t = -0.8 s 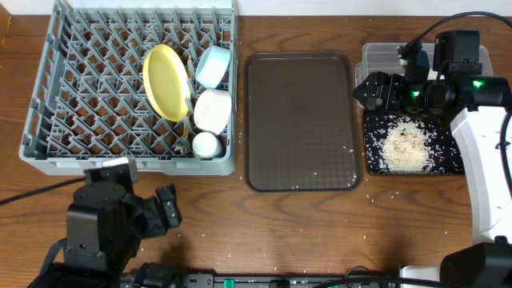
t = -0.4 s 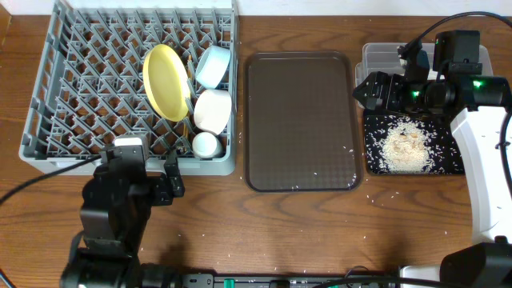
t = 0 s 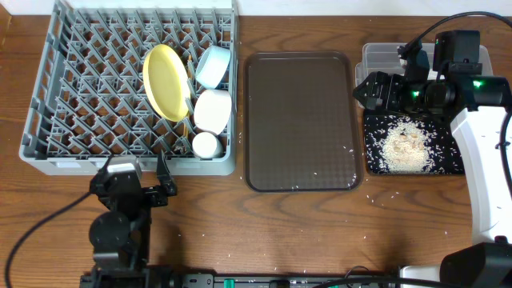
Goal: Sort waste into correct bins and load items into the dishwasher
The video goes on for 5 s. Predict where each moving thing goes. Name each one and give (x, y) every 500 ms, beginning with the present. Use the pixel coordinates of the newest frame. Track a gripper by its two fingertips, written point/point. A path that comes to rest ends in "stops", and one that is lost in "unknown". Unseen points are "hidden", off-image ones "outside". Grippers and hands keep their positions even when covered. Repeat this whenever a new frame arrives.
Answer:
left gripper: (110, 157)/(161, 151) (123, 164)/(167, 159) stops
right gripper: (355, 96)/(358, 88) (355, 96)/(358, 88) (355, 96)/(358, 88) (355, 96)/(358, 88) (354, 95)/(357, 85) (352, 119)/(373, 105) (352, 162)/(397, 148) (355, 173)/(398, 160) (357, 171)/(402, 158) stops

